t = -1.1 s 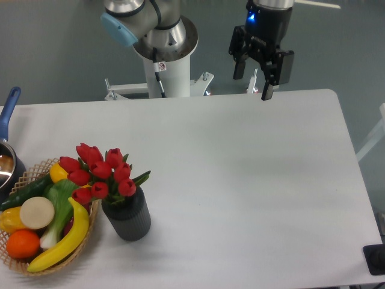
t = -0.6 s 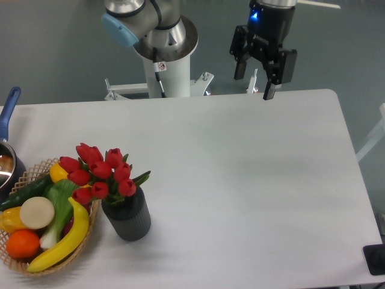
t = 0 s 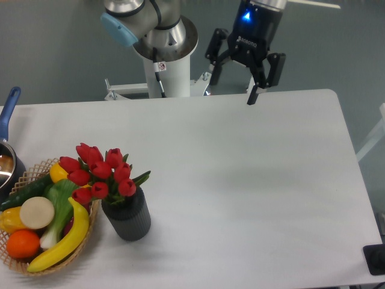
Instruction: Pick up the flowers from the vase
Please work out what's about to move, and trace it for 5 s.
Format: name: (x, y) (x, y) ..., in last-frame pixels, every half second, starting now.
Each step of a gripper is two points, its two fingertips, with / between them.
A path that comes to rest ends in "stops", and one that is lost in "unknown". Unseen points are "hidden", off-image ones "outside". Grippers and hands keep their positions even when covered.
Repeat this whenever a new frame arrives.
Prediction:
gripper: (250, 102)/(215, 84) (238, 106)/(196, 87) (228, 121)/(184, 104) (217, 135)/(178, 117) (197, 145)/(164, 124) (180, 149)/(147, 126) (172, 161)/(141, 137) (158, 183)/(131, 158) (151, 192)/(126, 165) (141, 201)/(117, 173) (131, 199)/(108, 171)

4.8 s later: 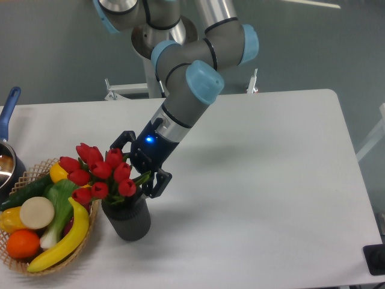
red tulip bouquet: (106, 182) (106, 182) (105, 182) (104, 182) (101, 182) (101, 179) (115, 167) (121, 158) (111, 151) (99, 144) (103, 135)
dark gray ribbed vase: (127, 213) (127, 213) (127, 213) (126, 213) (125, 213) (126, 213) (129, 215) (133, 219) (131, 219) stops
gripper: (136, 201)/(113, 173) (126, 198)/(104, 170) (123, 200)/(102, 171) (120, 202)/(103, 179) (115, 199)/(105, 184) (113, 197)/(103, 184) (124, 190)/(112, 176) (133, 183)/(120, 170) (121, 178)/(108, 163) (105, 170)/(92, 155) (109, 162)/(95, 148)

